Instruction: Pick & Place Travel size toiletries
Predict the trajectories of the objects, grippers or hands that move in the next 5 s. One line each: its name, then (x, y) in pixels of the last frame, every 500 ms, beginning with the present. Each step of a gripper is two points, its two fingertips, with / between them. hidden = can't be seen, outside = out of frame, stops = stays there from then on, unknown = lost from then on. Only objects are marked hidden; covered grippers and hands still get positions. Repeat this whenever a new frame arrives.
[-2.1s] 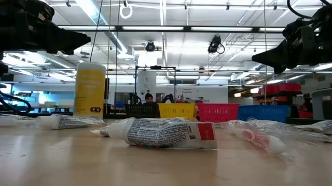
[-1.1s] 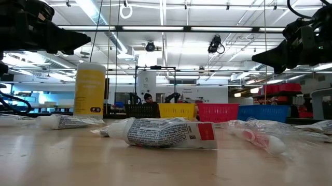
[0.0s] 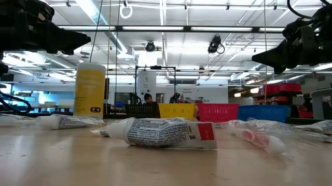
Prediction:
plastic-wrapped white toothbrush: (48, 121) (48, 121) (48, 121) (48, 121) (48, 121) (48, 121) (48, 121) (48, 121) (48, 121) (48, 121) (53, 117)
robot's left gripper: (91, 40)/(87, 38) (91, 40)/(87, 38) (91, 40)/(87, 38) (91, 40)/(87, 38) (91, 40)/(87, 38) (92, 41)/(88, 39) (90, 32)/(85, 27) (98, 34)/(95, 27) (82, 82)/(80, 74) (61, 110)/(56, 104) (53, 127)/(47, 126)
robot's right gripper: (253, 59)/(253, 59) (253, 59)/(253, 59) (253, 59)/(253, 59) (253, 59)/(253, 59) (253, 59)/(253, 59) (252, 56)/(252, 56) (252, 42)/(252, 42) (248, 48)/(248, 49) (236, 55)/(236, 57) (235, 58)/(235, 60) (235, 59)/(235, 61)

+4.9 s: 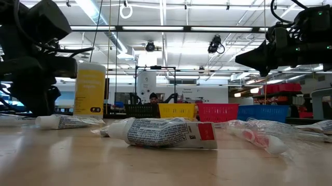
plastic-wrapped white toothbrush: (48, 121) (76, 103) (104, 85) (133, 66) hidden hidden hidden hidden hidden hidden hidden
robot's left gripper: (52, 126)/(46, 125) (56, 126)/(56, 125) (115, 80)/(117, 79) (150, 78)/(151, 77) (153, 101)/(156, 100) (153, 92)/(158, 90) (144, 51)/(147, 48) (135, 51)/(137, 47) (101, 75)/(105, 67) (67, 105)/(73, 101) (60, 107)/(68, 104)
robot's right gripper: (235, 59)/(235, 61) (235, 60)/(235, 62) (235, 64)/(236, 65) (237, 63)/(238, 64) (236, 67)/(237, 68) (236, 73)/(237, 74) (234, 68)/(235, 69) (228, 58)/(228, 62) (208, 55)/(208, 59) (205, 47)/(207, 49) (204, 43)/(206, 45)

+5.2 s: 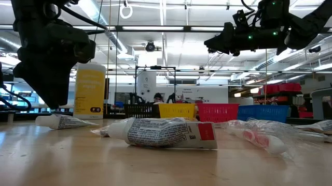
white toothpaste tube: (65, 122) (65, 122) (64, 122) (62, 122) (62, 122) (62, 122) (59, 122) (63, 118) (121, 96) (167, 79) (171, 86)
robot's left gripper: (56, 107)/(64, 103) (38, 131)/(43, 131) (39, 132)/(46, 132) (48, 93)/(47, 91) (80, 91)/(60, 90) (80, 122)/(52, 124) (73, 127)/(58, 129) (81, 124)/(73, 126) (122, 98)/(121, 100) (174, 72)/(178, 72) (174, 84)/(178, 83)
robot's right gripper: (204, 43)/(206, 45) (204, 46)/(206, 49) (204, 46)/(206, 49) (204, 46)/(206, 49) (204, 46)/(206, 49) (204, 47)/(206, 50) (204, 47)/(206, 50) (204, 47)/(206, 50) (204, 48)/(206, 50) (205, 57)/(208, 59) (207, 67)/(209, 69)

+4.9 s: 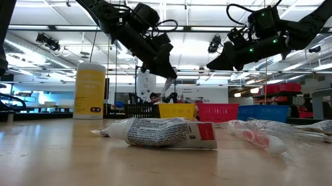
white toothpaste tube: (169, 82) (178, 96) hidden hidden hidden hidden hidden hidden hidden hidden hidden
small toiletry packet: (220, 125) (220, 125) (220, 125) (220, 125) (220, 125) (220, 125) (218, 116) (215, 100) (212, 85) (217, 78) hidden
robot's left gripper: (173, 79)/(177, 78) (178, 96)/(182, 96) (176, 91)/(182, 91) (144, 55)/(149, 52) (136, 61)/(141, 57) stops
robot's right gripper: (207, 67)/(209, 68) (207, 73)/(207, 75) (210, 68)/(208, 72) (225, 71)/(221, 75) (221, 107)/(217, 107) (224, 109)/(219, 109) (226, 118)/(221, 117) (229, 129)/(224, 127) (216, 97)/(215, 97) (212, 85)/(213, 85) (214, 105)/(217, 104)

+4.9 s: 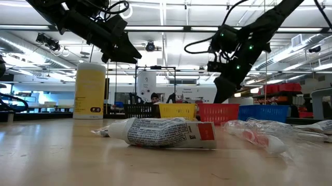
dark disposable razor: (273, 126) (273, 126) (273, 126) (273, 126) (273, 126) (262, 105) (244, 72) (250, 81) (256, 104) hidden hidden
robot's left gripper: (137, 62)/(141, 57) (137, 62)/(141, 57) (137, 62)/(141, 57) (136, 62)/(141, 57) (136, 62)/(141, 57) (136, 62)/(141, 57) (136, 62)/(141, 57) (137, 62)/(141, 57) (136, 62)/(141, 57) (137, 61)/(142, 56) (147, 60)/(150, 51)
robot's right gripper: (215, 106)/(217, 104) (224, 87)/(223, 87) (281, 98)/(275, 100) (277, 123)/(270, 122) (275, 131)/(271, 130) (268, 119)/(266, 119) (244, 74)/(243, 74) (252, 85)/(253, 85) (254, 106)/(257, 105) (232, 92)/(235, 90) (200, 75)/(202, 77)

